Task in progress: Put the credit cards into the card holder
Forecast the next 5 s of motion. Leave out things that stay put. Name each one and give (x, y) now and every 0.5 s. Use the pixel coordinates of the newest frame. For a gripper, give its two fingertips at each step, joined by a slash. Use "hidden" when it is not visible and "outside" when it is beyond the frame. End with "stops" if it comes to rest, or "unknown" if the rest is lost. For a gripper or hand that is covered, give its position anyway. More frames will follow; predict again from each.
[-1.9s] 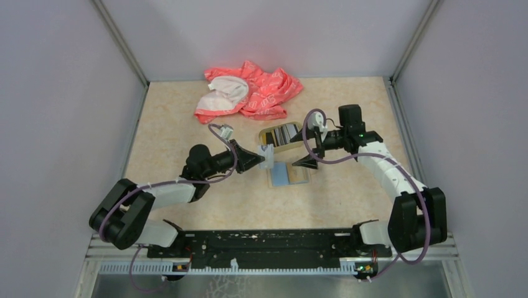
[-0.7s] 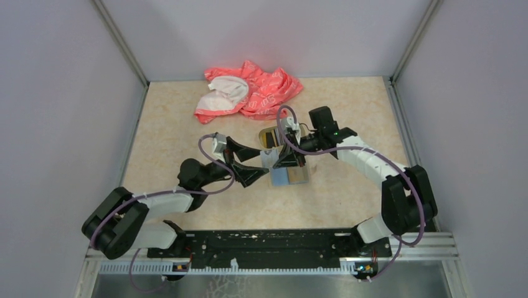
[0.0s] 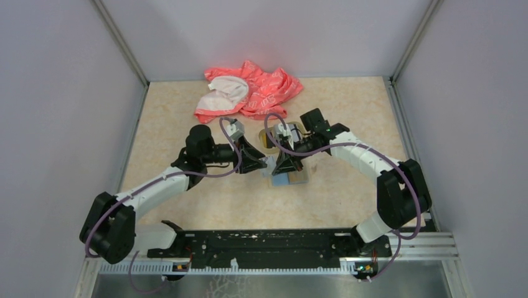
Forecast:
silver credit card: (270, 166) (269, 167) (265, 175) (273, 175) (280, 175) stops
robot's left gripper: (265, 157)/(267, 165) (267, 162)/(267, 165) (262, 173)/(262, 173) (269, 178)/(269, 178) (276, 172)/(276, 172) stops
robot's right gripper: (272, 174)/(272, 173) (272, 175)/(272, 175) (277, 170)/(275, 159) (296, 167)/(298, 155) (303, 167)/(306, 157) (304, 169)/(308, 159) (305, 172)/(308, 162) (306, 172)/(309, 162) (307, 172)/(310, 162) (307, 172)/(311, 162) (295, 160)/(296, 158)

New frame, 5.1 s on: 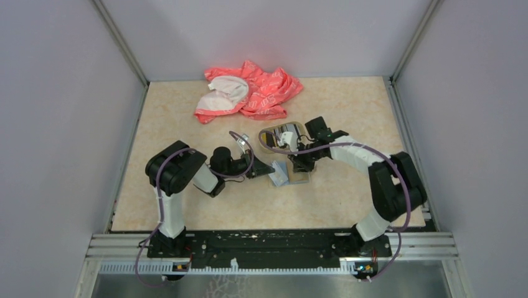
robot's left gripper: (274, 170)/(274, 170) (276, 167)/(276, 167) (276, 168)/(276, 168) (278, 168)/(278, 168) (280, 169)/(280, 169) (283, 169)/(283, 169) stops

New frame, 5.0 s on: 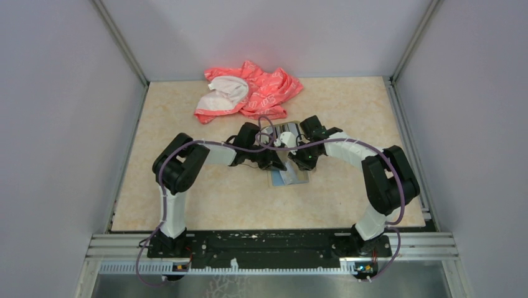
robot's right gripper: (300, 169)/(301, 167) (300, 169)/(301, 167) (300, 169)/(301, 167) (300, 169)/(301, 167) (291, 176)/(291, 173) (288, 188)/(285, 179) (289, 189)/(285, 178) (297, 173)/(297, 162) (302, 172)/(305, 160) (300, 171)/(305, 163) (298, 171)/(302, 164)

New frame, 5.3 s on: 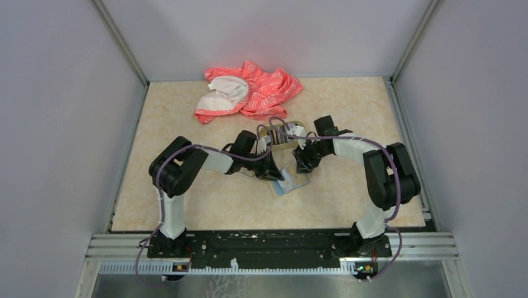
silver credit card: (287, 180) (287, 181) (287, 181) (286, 182) (286, 182) (286, 182) (286, 182) (281, 182) (270, 191) stops
robot's left gripper: (283, 180)/(284, 180) (283, 181)/(284, 180) (283, 181)/(284, 180) (282, 182)/(282, 181) (283, 182)/(284, 182) (283, 181)/(284, 180) (282, 180)/(283, 179) (276, 179)/(277, 179) (263, 188)/(263, 188) (259, 188)/(259, 188) (259, 191)/(259, 191)
robot's right gripper: (297, 172)/(301, 165) (296, 171)/(300, 165) (296, 171)/(300, 165) (296, 171)/(299, 165) (295, 170)/(300, 162) (295, 165)/(300, 154) (295, 165)/(300, 155) (298, 164)/(301, 149) (286, 157)/(283, 149) (280, 154)/(277, 146) (275, 147)/(275, 144)

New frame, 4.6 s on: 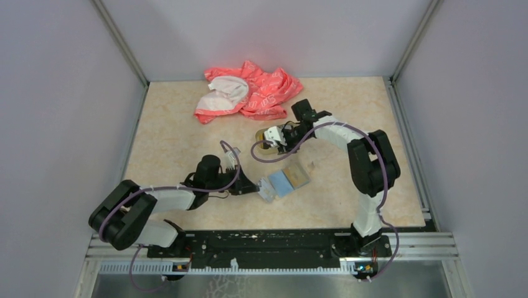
silver credit card: (266, 191) (266, 192) (266, 192) (272, 190) (279, 187) (281, 183) (281, 183) (281, 183) (283, 181) (286, 181) (288, 181)
oval tan tray of cards: (277, 137) (277, 137) (278, 137) (291, 137) (308, 137) (318, 138) stops
robot's left gripper: (259, 189)/(259, 189) (259, 191)/(259, 191) (259, 191)/(259, 191) (263, 190)/(263, 190) (271, 185)/(271, 185) (274, 183)/(274, 183) (274, 180)/(274, 180) (273, 182)/(273, 182) (275, 180)/(275, 180) (279, 179)/(279, 179) (279, 181)/(279, 181)
robot's right gripper: (278, 154)/(275, 147) (275, 147)/(274, 144) (277, 151)/(276, 147) (279, 146)/(279, 146) (306, 147)/(306, 147) (315, 146)/(317, 134) (306, 179)/(307, 168) stops

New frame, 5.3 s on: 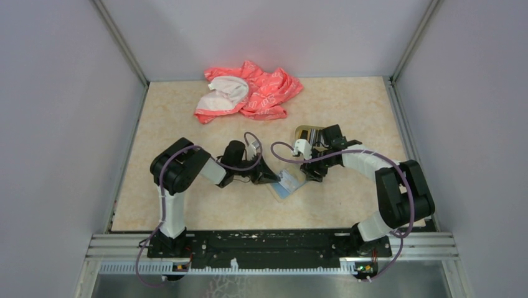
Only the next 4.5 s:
robot's left gripper: (280, 180)/(280, 180) (282, 177)/(282, 177) (283, 177)/(284, 177) (283, 177)/(284, 176) (283, 177)/(284, 176) (283, 177)/(284, 175) (278, 172)/(279, 171) (255, 166)/(258, 167) (244, 176)/(254, 178) (254, 186)/(263, 186)
robot's right gripper: (306, 179)/(308, 168) (303, 173)/(304, 162) (277, 184)/(277, 183) (281, 183)/(281, 182) (284, 183)/(284, 182) (288, 179)/(288, 179) (288, 181)/(288, 180) (289, 185)/(289, 184) (291, 179)/(291, 174) (309, 146)/(318, 132)

